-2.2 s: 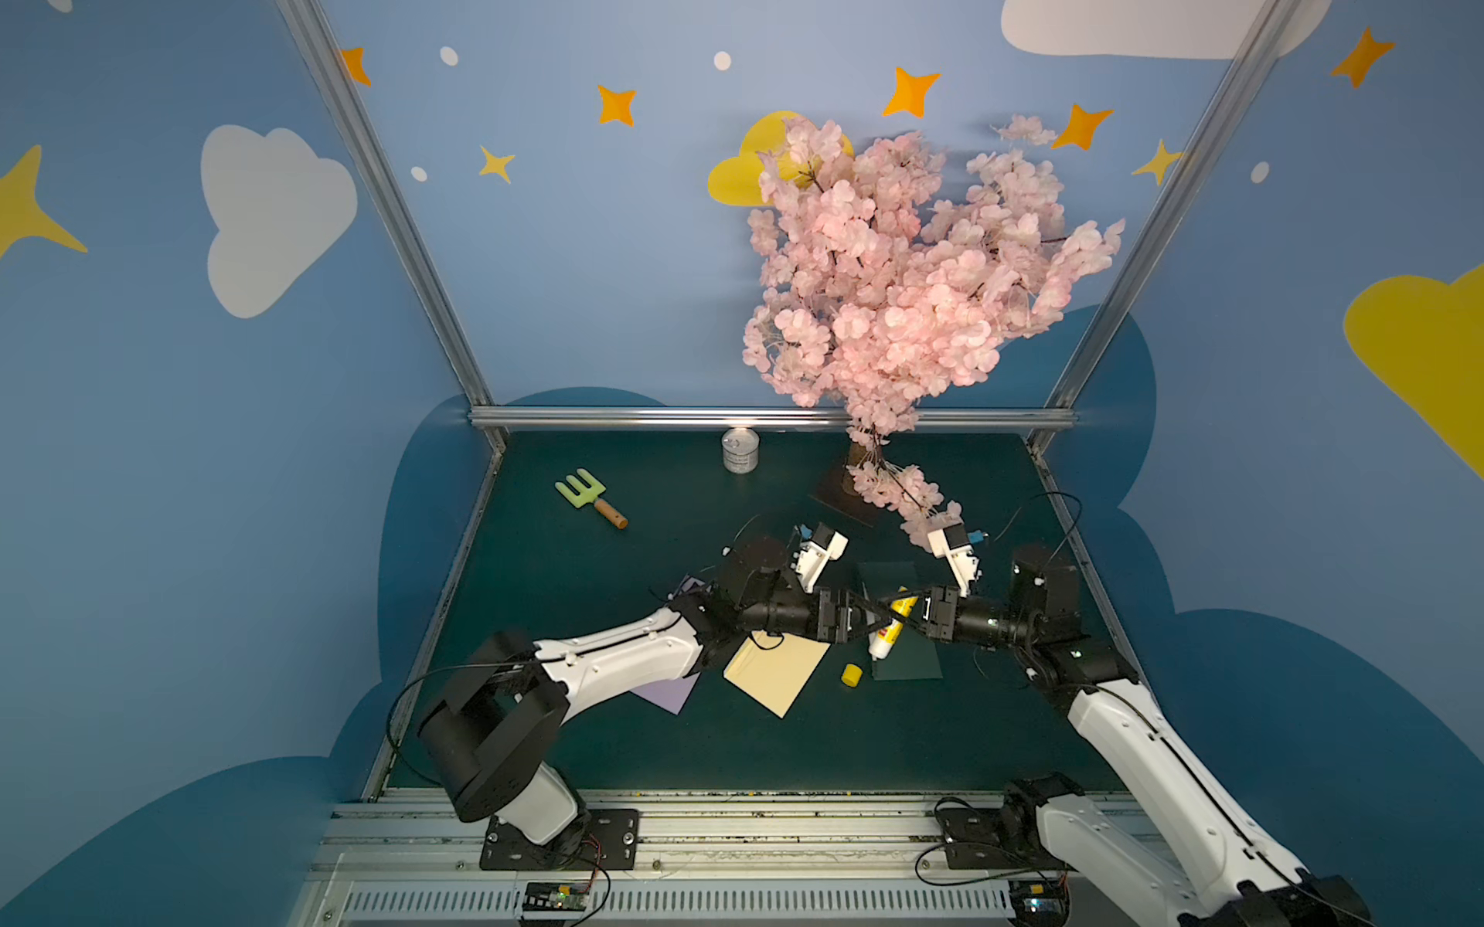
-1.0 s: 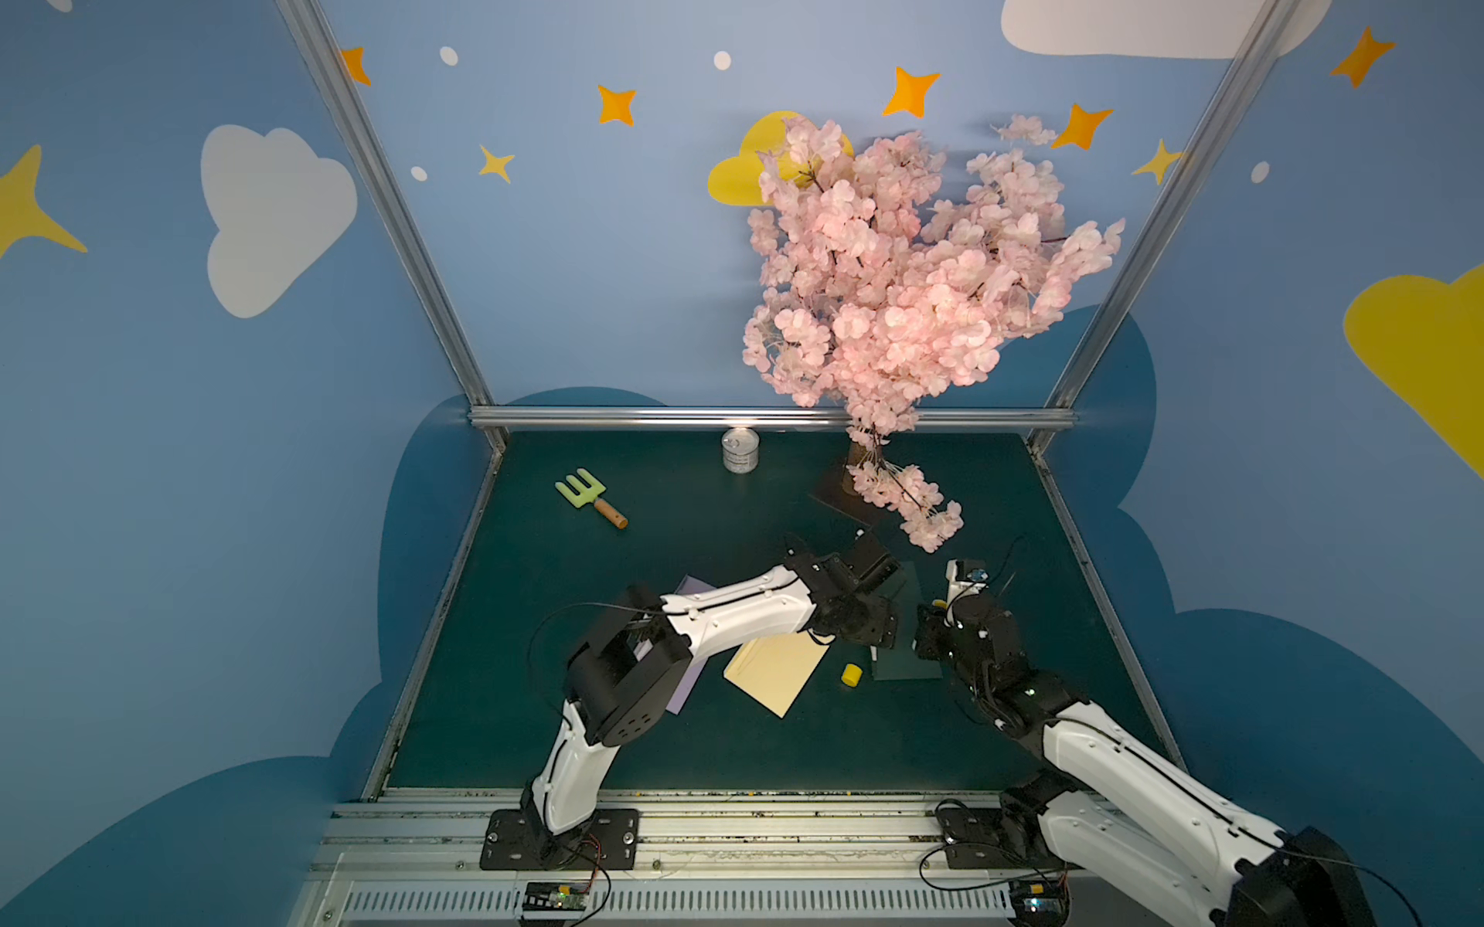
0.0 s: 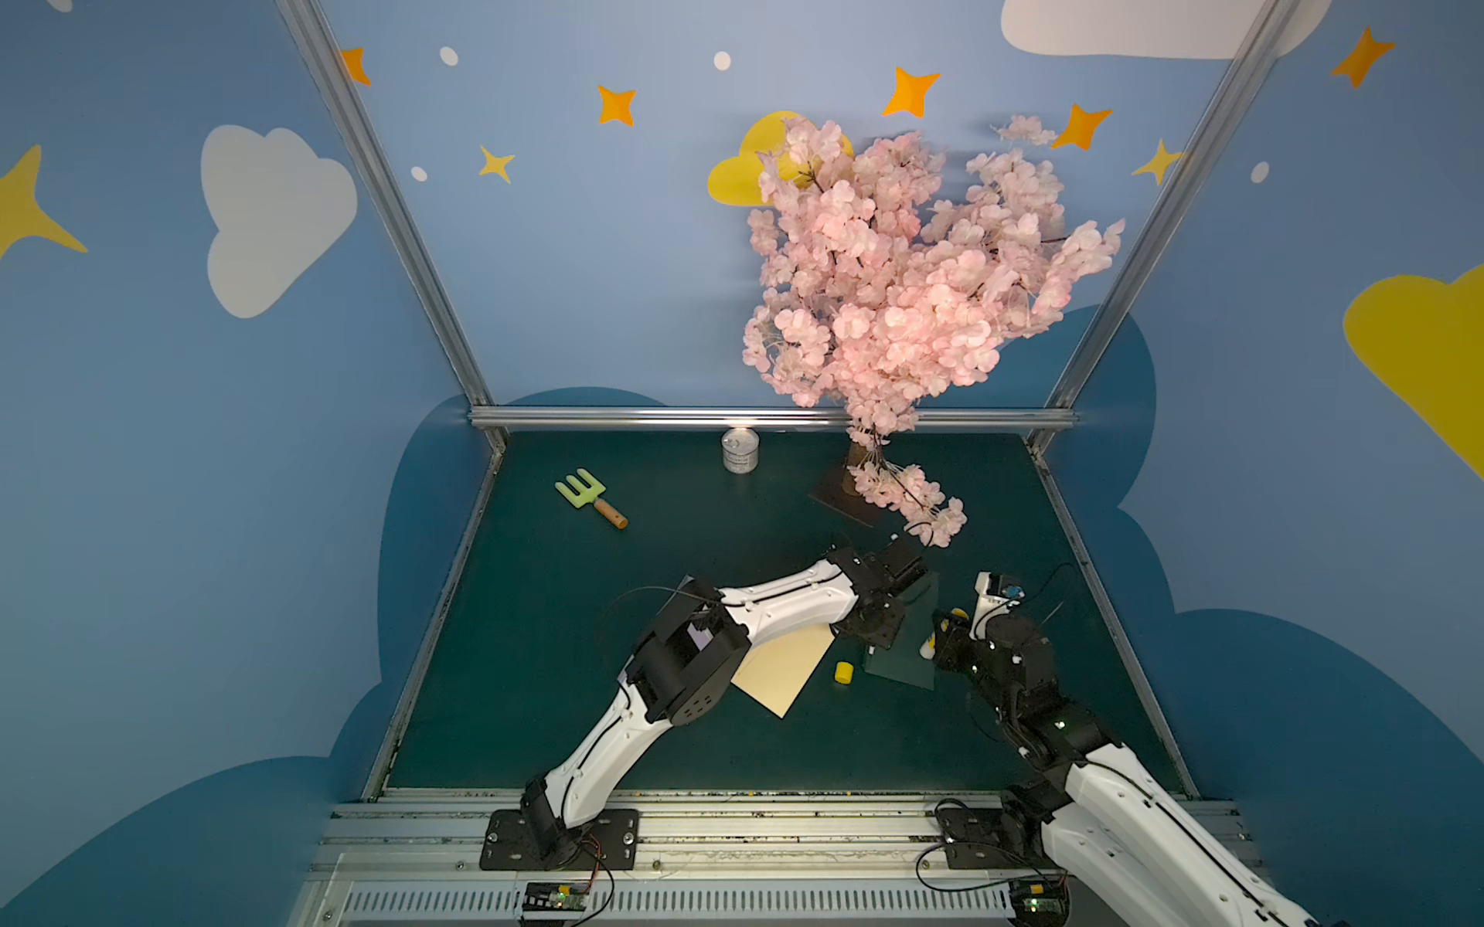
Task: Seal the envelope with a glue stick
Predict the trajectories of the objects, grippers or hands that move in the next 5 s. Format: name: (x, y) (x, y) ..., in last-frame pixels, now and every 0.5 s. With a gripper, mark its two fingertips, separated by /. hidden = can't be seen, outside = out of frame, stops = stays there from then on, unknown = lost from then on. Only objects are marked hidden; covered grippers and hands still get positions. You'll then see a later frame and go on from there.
dark green envelope: (902, 626) (925, 663) stops
right gripper: (934, 623)/(946, 642) (953, 644)/(962, 660) (944, 642)/(953, 658) (937, 633)/(946, 649) (925, 637)/(934, 654) (918, 654)/(930, 667) (901, 618)/(915, 628) (913, 629)/(927, 639) (908, 640)/(922, 648) (896, 618)/(910, 625) (902, 610)/(916, 617)

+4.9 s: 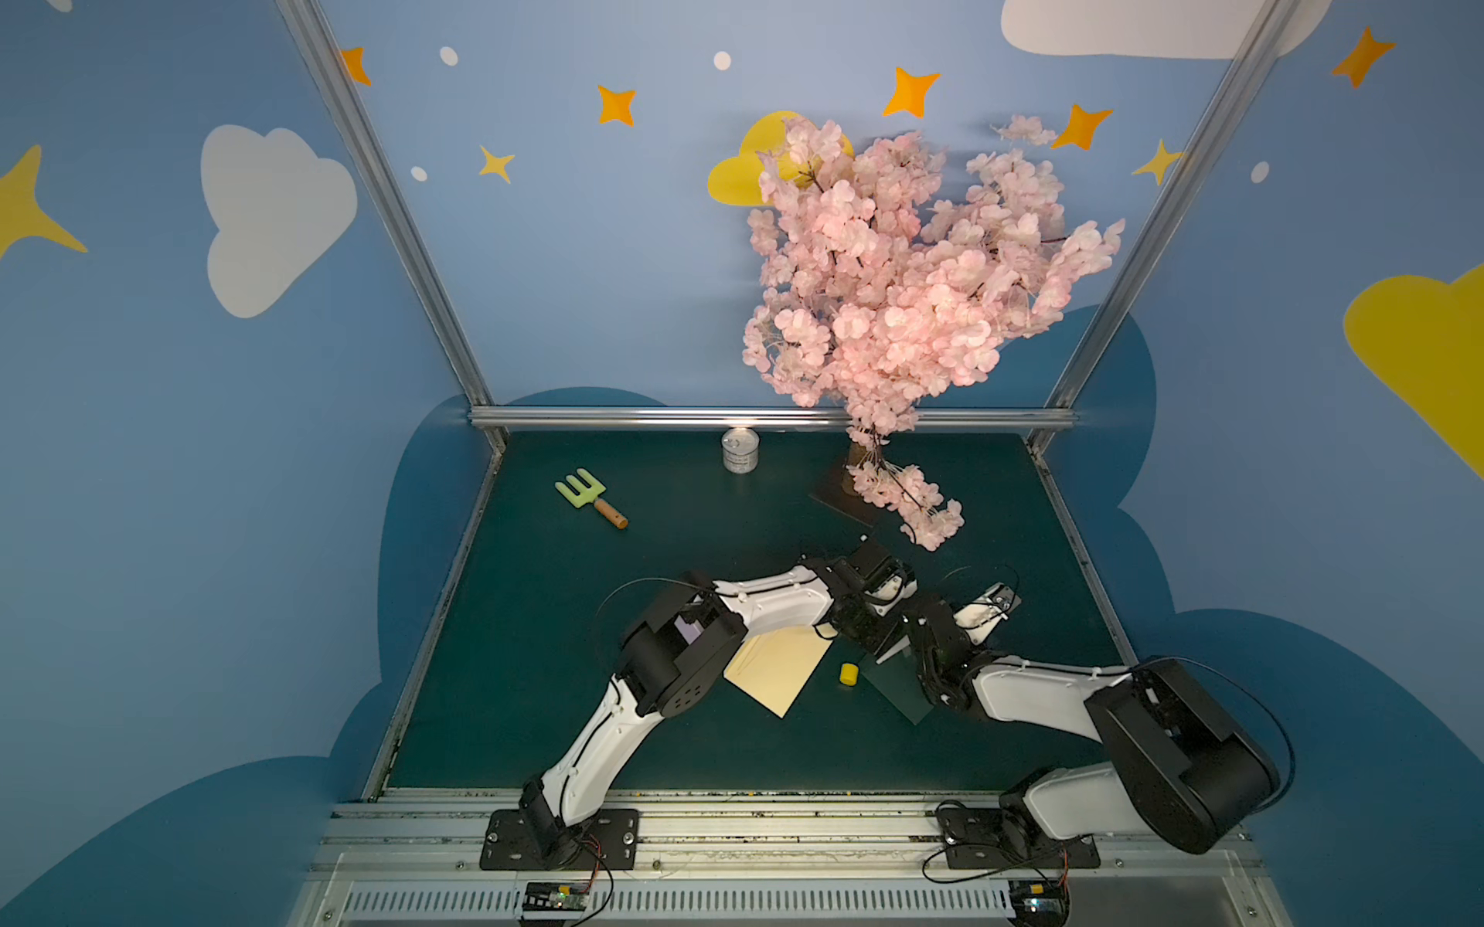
left gripper: (888, 640)/(874, 656) (890, 640)/(876, 656) (888, 640)/(874, 656) (888, 640)/(874, 656) (890, 640)/(876, 656) (887, 639)/(872, 656) (898, 636)/(882, 657) (902, 640)/(889, 658) (902, 623)/(891, 640) stops
right gripper: (902, 607)/(916, 614) (902, 623)/(916, 630) (876, 640)/(890, 647) (886, 633)/(900, 640) (899, 613)/(913, 620) (959, 624)/(970, 643) (974, 635)/(983, 654) stops

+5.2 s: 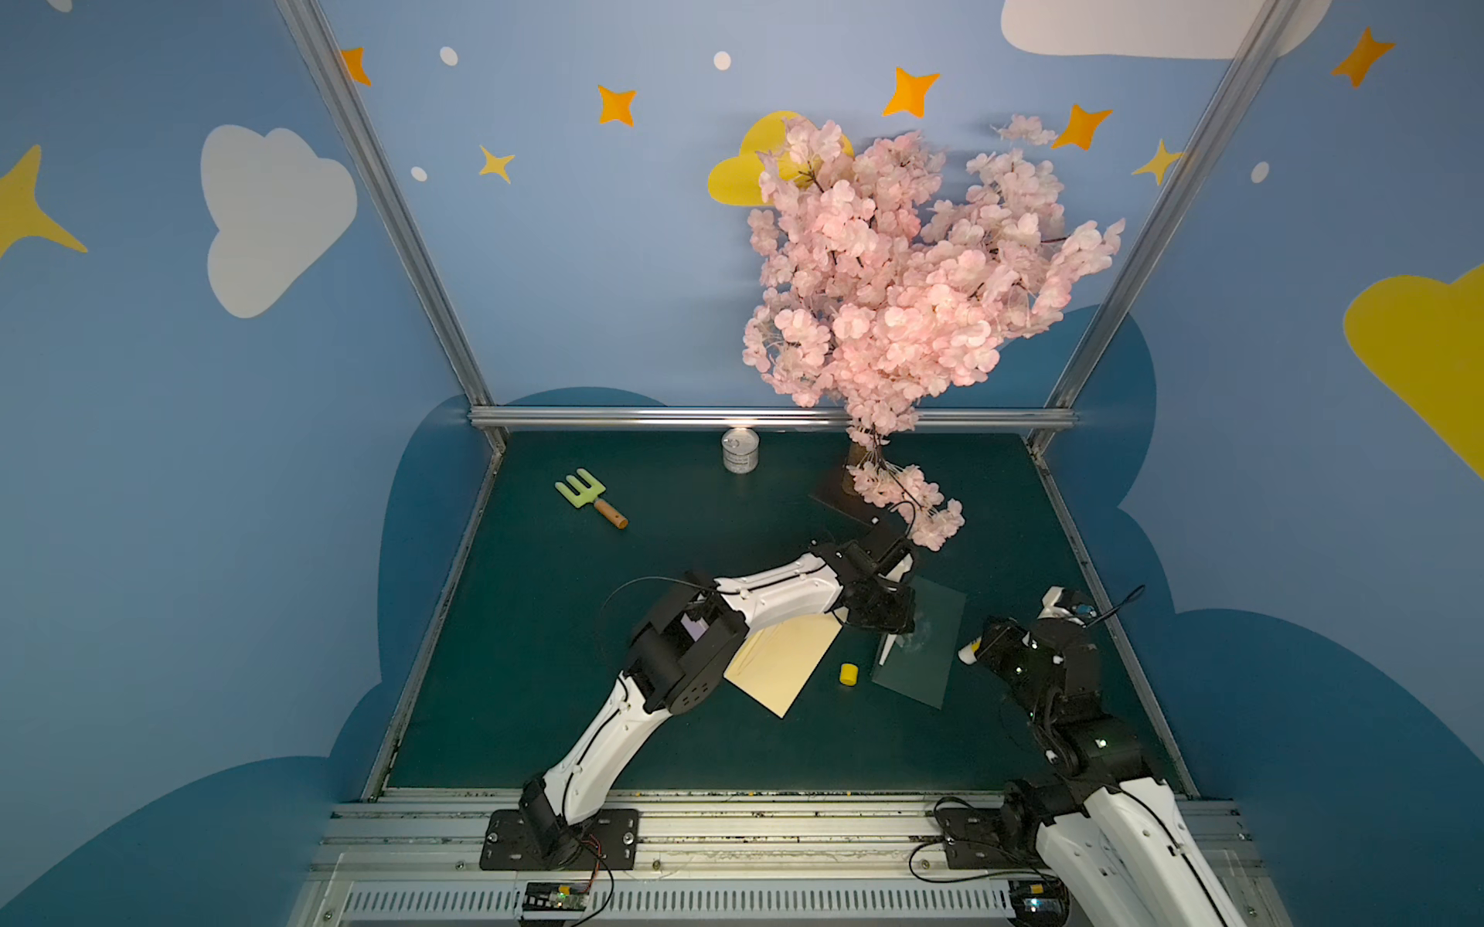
left gripper: (911, 621)/(897, 637) (906, 611)/(893, 627) (901, 600)/(889, 616) (913, 613)/(899, 627) (914, 620)/(900, 634) (899, 593)/(887, 608) (902, 601)/(890, 615) (911, 609)/(899, 622) (917, 622)/(906, 635) stops

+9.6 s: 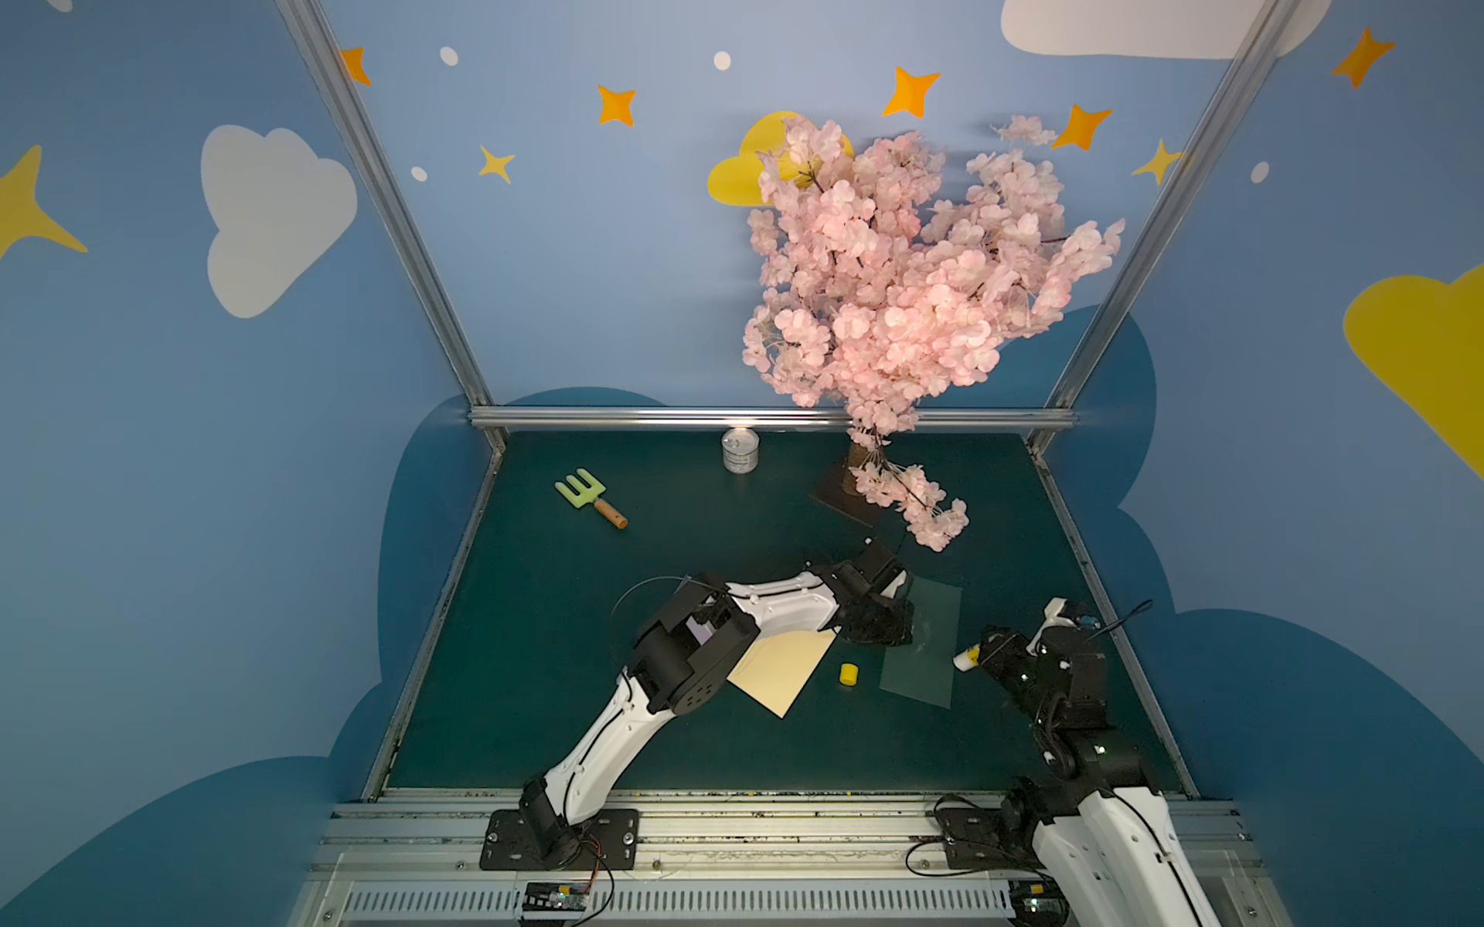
yellow glue stick: (981, 651) (981, 651) (978, 651) (948, 639) (886, 633) (837, 616) (815, 606) (796, 610) (788, 623) stops
left gripper: (911, 633)/(900, 647) (904, 645)/(893, 659) (914, 630)/(903, 644) (887, 615)/(877, 630) (813, 629)/(805, 647) (768, 646)/(759, 666) stops
right gripper: (979, 642)/(988, 660) (979, 642)/(988, 660) (975, 642)/(985, 660) (946, 627)/(955, 647) (877, 620)/(893, 638) (823, 608)/(844, 623) (802, 598)/(823, 612) (783, 603)/(805, 615) (776, 618)/(798, 628) stops

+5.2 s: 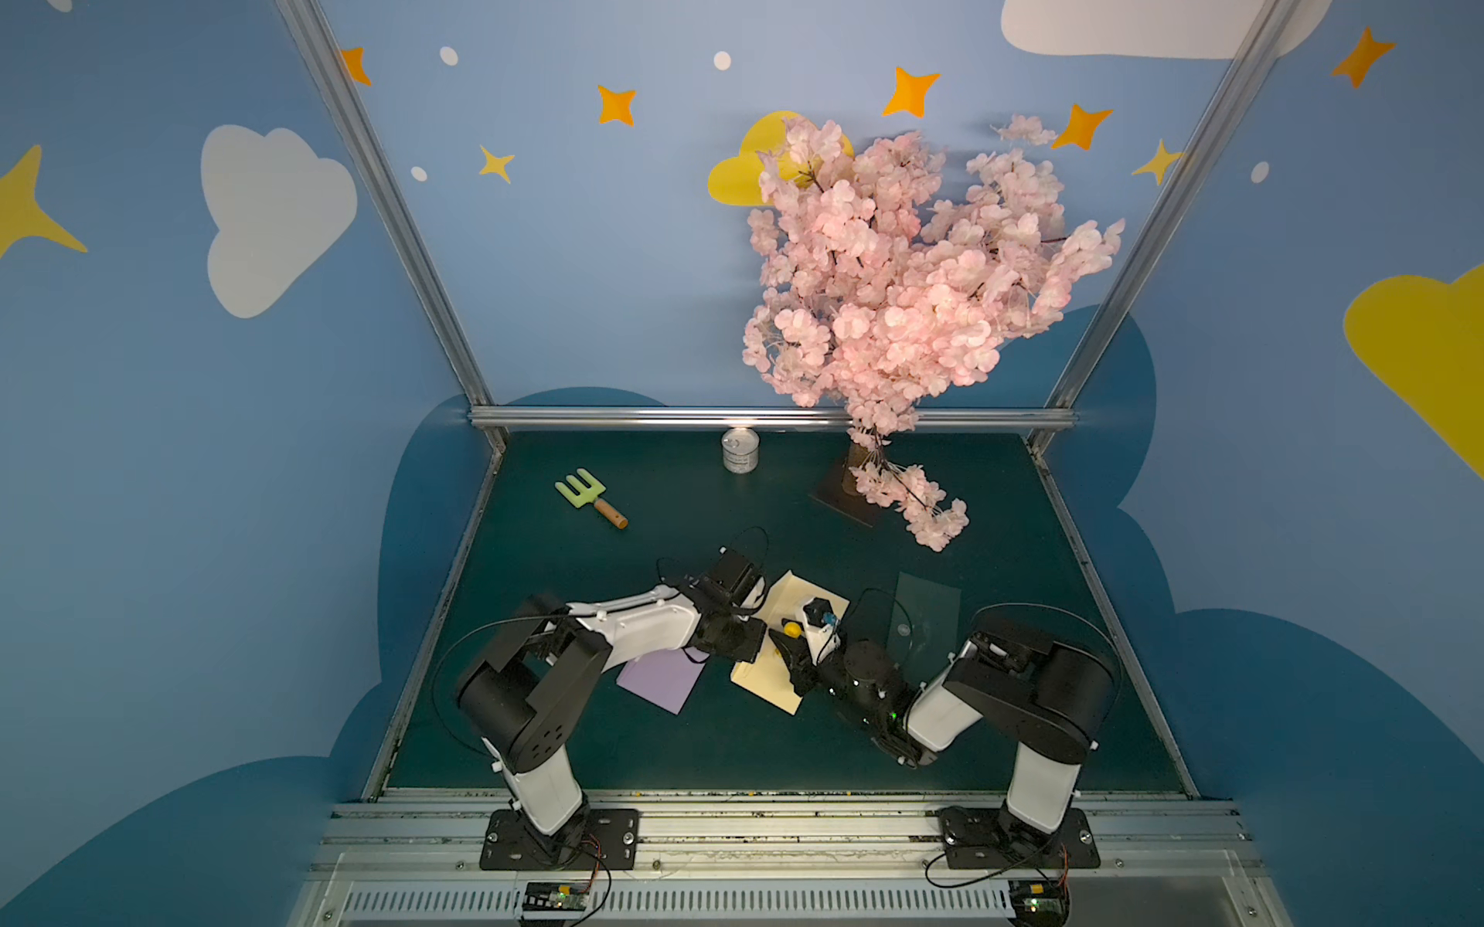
yellow glue stick: (788, 635) (798, 612) (802, 600) (802, 596) (798, 606) (799, 610) (796, 607) (804, 610) (830, 592) (853, 592) (872, 595)
left gripper: (763, 644)/(751, 663) (763, 643)/(751, 661) (763, 642)/(751, 660) (763, 642)/(751, 660) (763, 642)/(751, 660) (764, 642)/(752, 660) (765, 642)/(754, 660) (767, 642)/(755, 660) (773, 638)/(763, 659) (756, 608)/(750, 627) (759, 600)/(753, 617)
right gripper: (774, 633)/(798, 642) (786, 606)/(808, 617) (791, 593)/(812, 605) (791, 589)/(812, 600) (786, 601)/(807, 612) (787, 605)/(808, 615) (784, 603)/(805, 613) (791, 605)/(812, 616) (821, 584)/(838, 599) (846, 583)/(863, 599) (865, 586)/(881, 602)

